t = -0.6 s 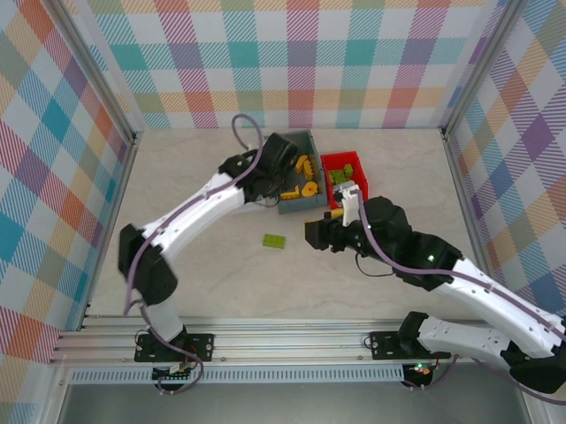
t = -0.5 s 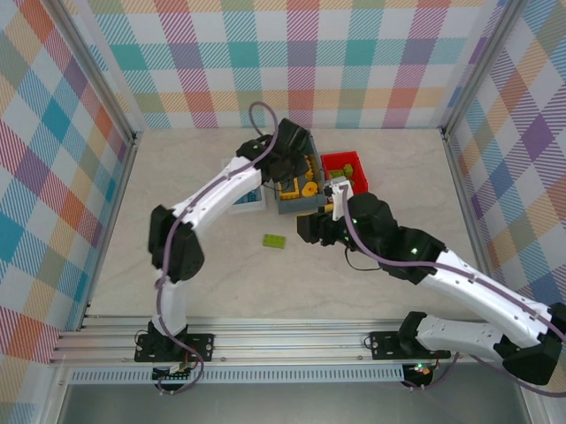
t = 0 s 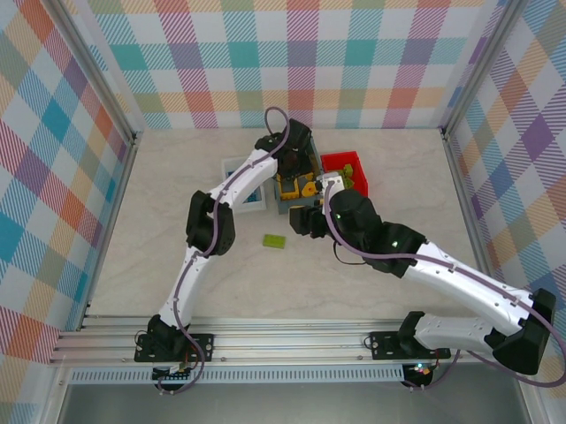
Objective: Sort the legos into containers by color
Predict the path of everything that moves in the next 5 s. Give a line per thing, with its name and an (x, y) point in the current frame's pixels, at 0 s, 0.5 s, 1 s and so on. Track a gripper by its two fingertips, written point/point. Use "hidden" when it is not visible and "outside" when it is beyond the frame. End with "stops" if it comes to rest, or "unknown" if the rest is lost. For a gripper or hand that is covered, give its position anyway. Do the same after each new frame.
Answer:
green rectangular lego brick: (274, 241) (274, 241) (274, 241) (274, 241) (274, 241) (274, 241) hidden hidden (349, 182) stops
robot's left gripper: (298, 173)/(306, 169) (293, 178)/(309, 172) (246, 152)/(265, 141) (192, 250)/(209, 238) (181, 274)/(196, 260) (182, 273)/(197, 260) (194, 265)/(209, 252) (259, 239)/(277, 230) (278, 228)/(297, 222) (282, 215)/(303, 209) (187, 210)/(221, 196)
robot's right gripper: (292, 209)/(314, 203) (303, 206)/(326, 203) (281, 224)/(303, 215) (268, 248)/(285, 231) (270, 249)/(283, 234) (271, 244)/(278, 237) (280, 237)/(287, 232) (335, 192)/(344, 191) (345, 174)/(355, 173) (343, 164)/(361, 163) (388, 187)/(425, 195)

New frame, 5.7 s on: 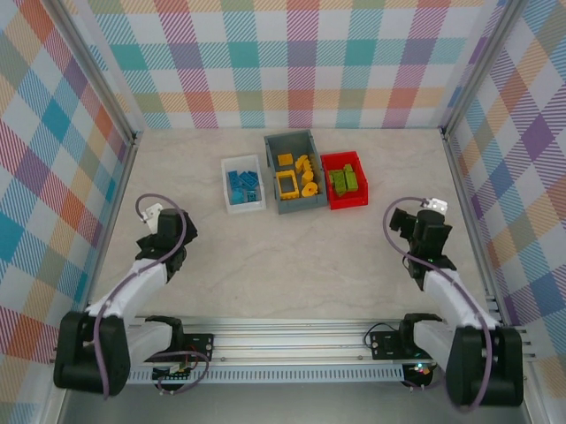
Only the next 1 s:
robot's left gripper: (150, 238)/(180, 222) (166, 215)/(195, 206) (174, 215)/(204, 210)
robot's right gripper: (402, 212)/(434, 222) (379, 208)/(408, 211) (376, 201)/(405, 203)

